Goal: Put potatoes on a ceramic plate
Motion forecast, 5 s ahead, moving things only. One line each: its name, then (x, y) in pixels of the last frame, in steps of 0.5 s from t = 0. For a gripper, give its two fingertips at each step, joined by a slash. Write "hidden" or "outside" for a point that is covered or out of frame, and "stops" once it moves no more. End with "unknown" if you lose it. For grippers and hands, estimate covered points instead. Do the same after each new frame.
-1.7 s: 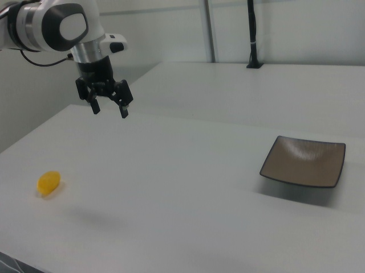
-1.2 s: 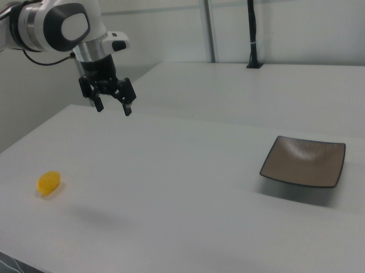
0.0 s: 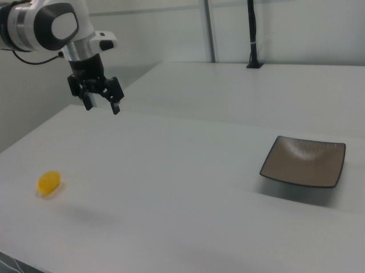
yellow potato: (49, 183) (49, 183) (49, 183) (49, 183) (49, 183) (49, 183) (49, 183) (48, 183) (50, 173) (55, 148) (60, 123)
gripper: (117, 113)/(92, 110) (79, 113)/(55, 110) (47, 121)/(25, 117) (35, 139)/(14, 135) (41, 160)/(22, 155) (49, 172)/(30, 168) (55, 182)/(36, 179) (57, 188)/(40, 185) (55, 189)/(43, 187) (59, 163)/(47, 161) (70, 130)/(57, 127)

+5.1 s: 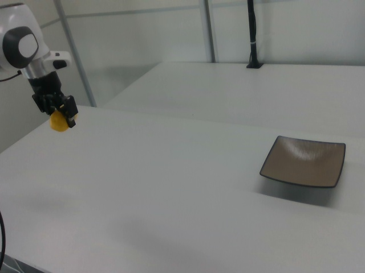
yellow potato: (61, 119) (89, 115) (118, 111) (170, 110) (223, 113) (261, 127) (283, 141) (293, 156) (297, 159) (300, 162) (302, 163)
gripper: (72, 127)/(59, 125) (97, 123)/(81, 122) (127, 120)/(109, 117) (184, 116)/(166, 114) (240, 113)/(221, 113) (281, 127)/(263, 126) (298, 150)/(280, 149) (306, 160)/(288, 159) (311, 159)/(284, 158) (309, 129)/(280, 130) (260, 120)/(230, 118)

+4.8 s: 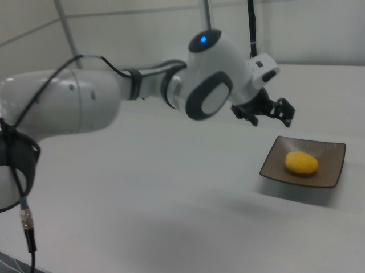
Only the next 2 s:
gripper: (288, 124)/(258, 124) (223, 112)/(194, 108) (165, 101)/(139, 94) (132, 105)/(108, 98) (137, 111)/(110, 106)

